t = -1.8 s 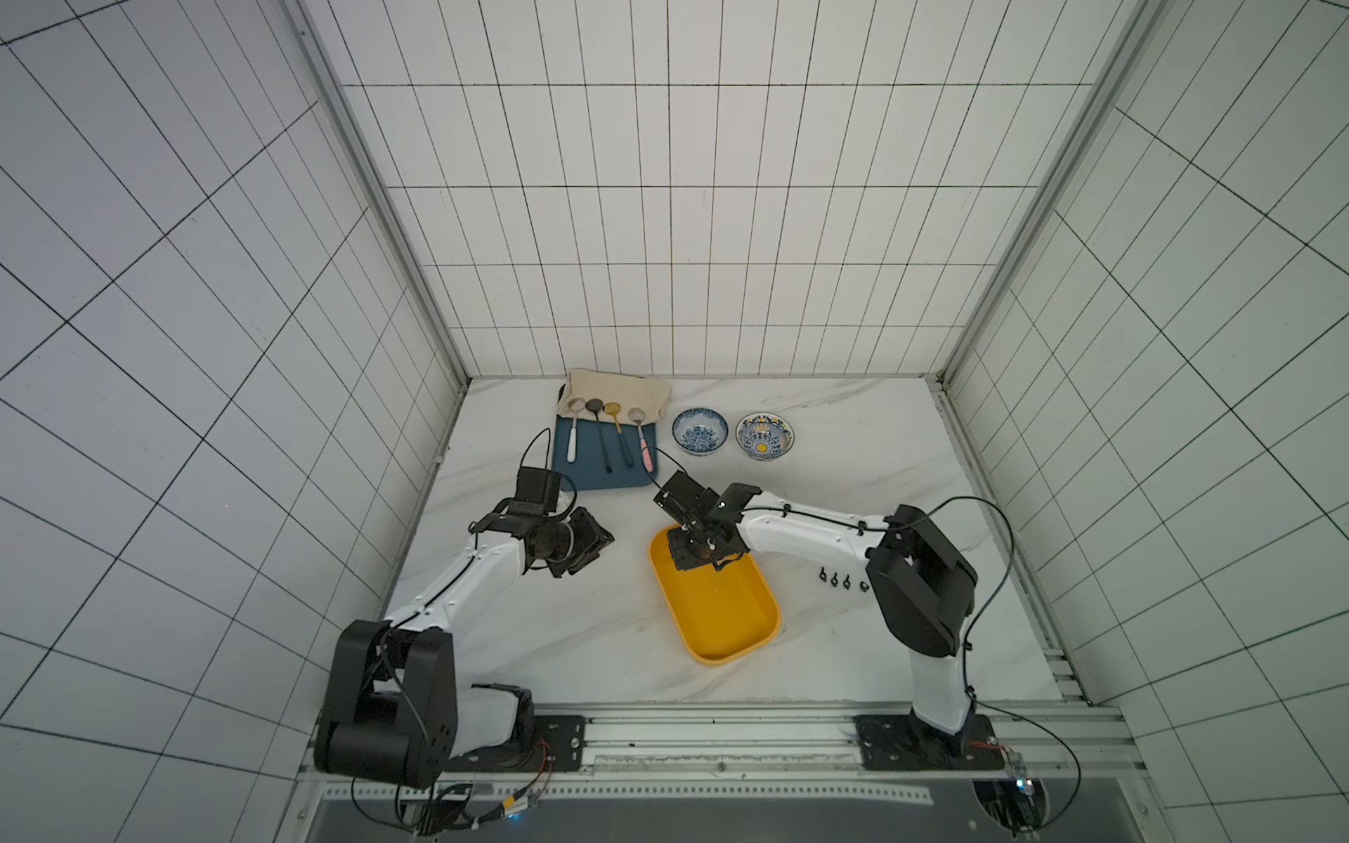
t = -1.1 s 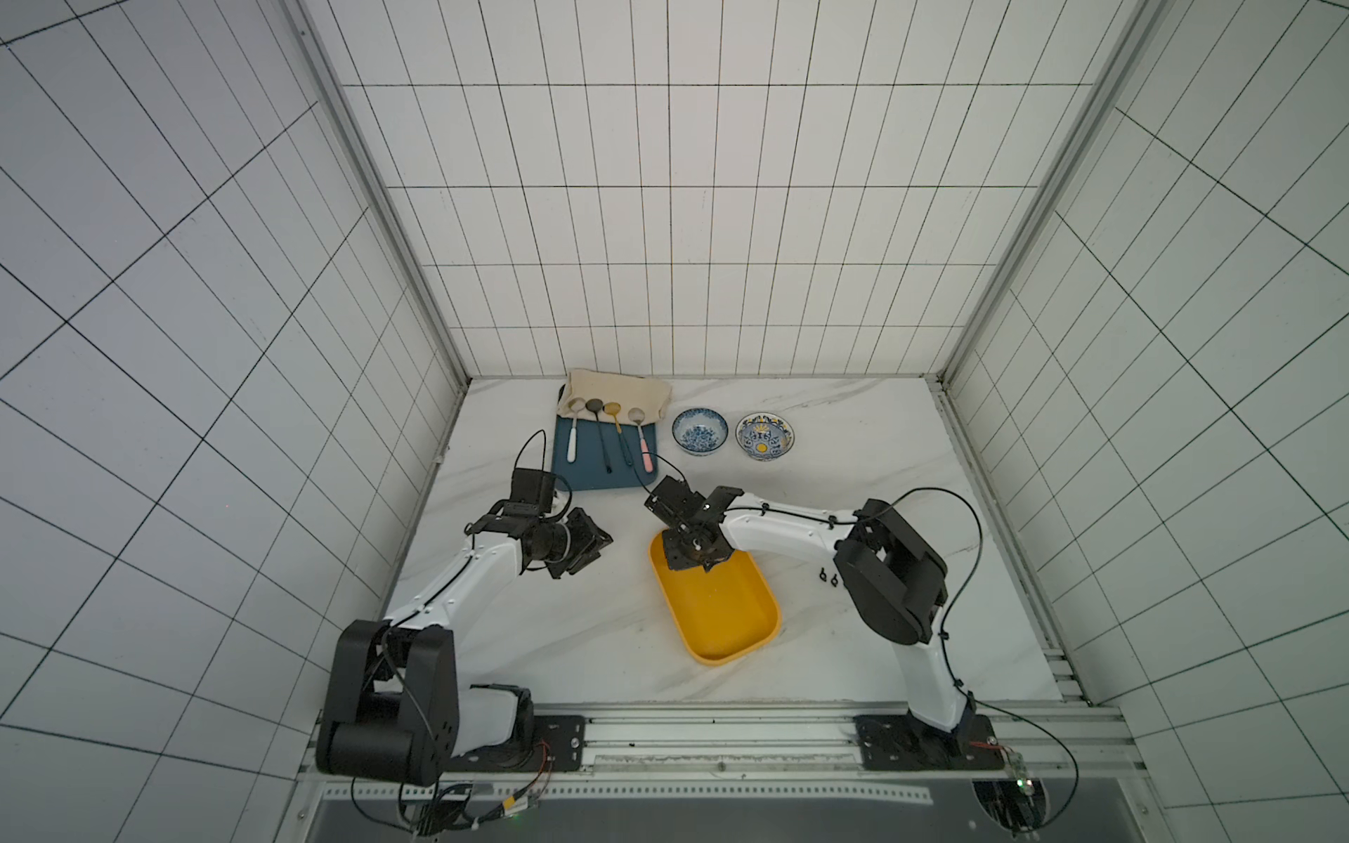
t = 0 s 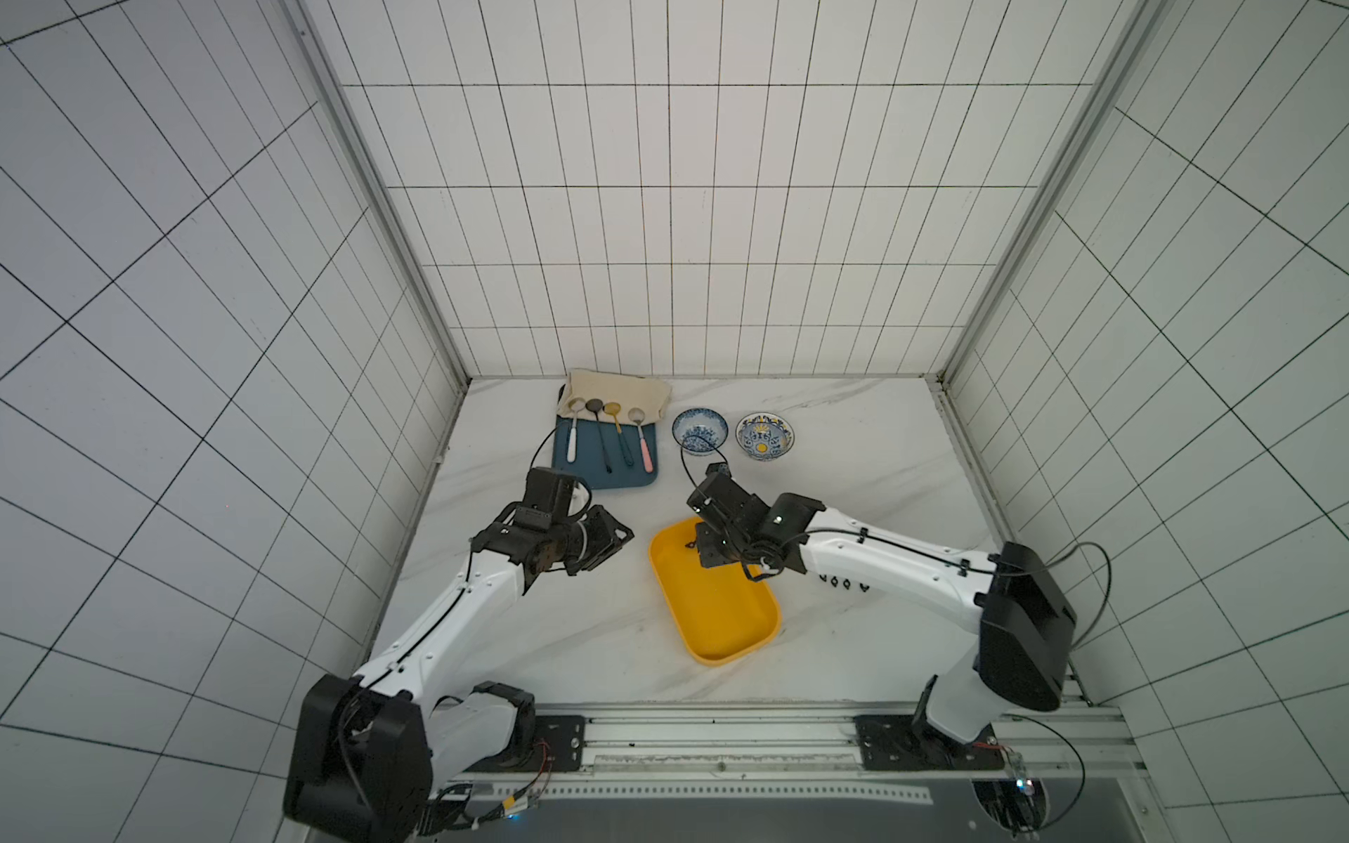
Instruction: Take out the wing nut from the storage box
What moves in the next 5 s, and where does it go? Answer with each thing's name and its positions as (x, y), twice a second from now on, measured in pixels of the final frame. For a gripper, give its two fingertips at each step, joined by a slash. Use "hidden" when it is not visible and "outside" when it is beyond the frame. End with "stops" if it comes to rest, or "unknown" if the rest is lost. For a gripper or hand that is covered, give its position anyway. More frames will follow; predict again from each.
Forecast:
robot's left gripper: (620, 544)/(632, 535) (737, 542)/(750, 539) (754, 547)/(766, 543) (754, 547)/(767, 544) (738, 541)/(750, 537) (636, 538)/(646, 528) stops
robot's right gripper: (713, 539)/(713, 539) (820, 553)/(820, 553) (806, 559)/(807, 559) (802, 558)/(806, 558) (794, 549)/(803, 549) (709, 562)/(725, 553) (686, 562)/(704, 548) (690, 557)/(707, 543) (683, 552)/(697, 541) (686, 553)/(694, 546) (687, 557)/(691, 554)

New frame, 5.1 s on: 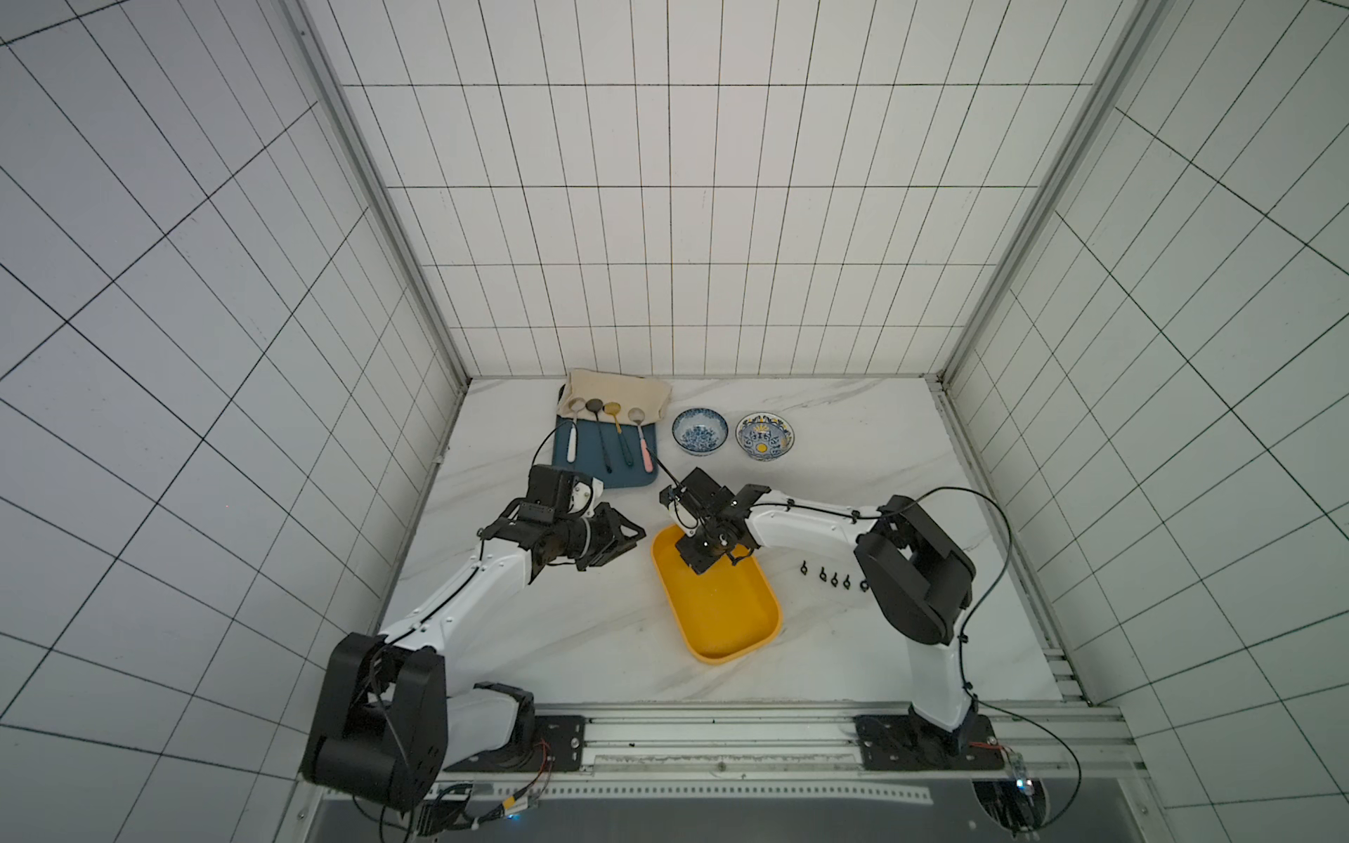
robot's left gripper: (635, 541)/(644, 533) (647, 548)/(656, 540) (740, 540)/(752, 537) (751, 541)/(762, 538) (751, 543)/(763, 539) (745, 539)/(757, 534) (610, 440)/(663, 427) (495, 492)/(545, 468) stops
robot's right gripper: (689, 556)/(691, 554) (696, 543)/(697, 543) (798, 536)/(798, 536) (800, 549)/(800, 549) (794, 551)/(799, 550) (796, 544)/(807, 543) (858, 457)/(920, 465) (901, 487)/(958, 499) (885, 488)/(939, 493) (890, 483)/(943, 492) (883, 479)/(933, 486)

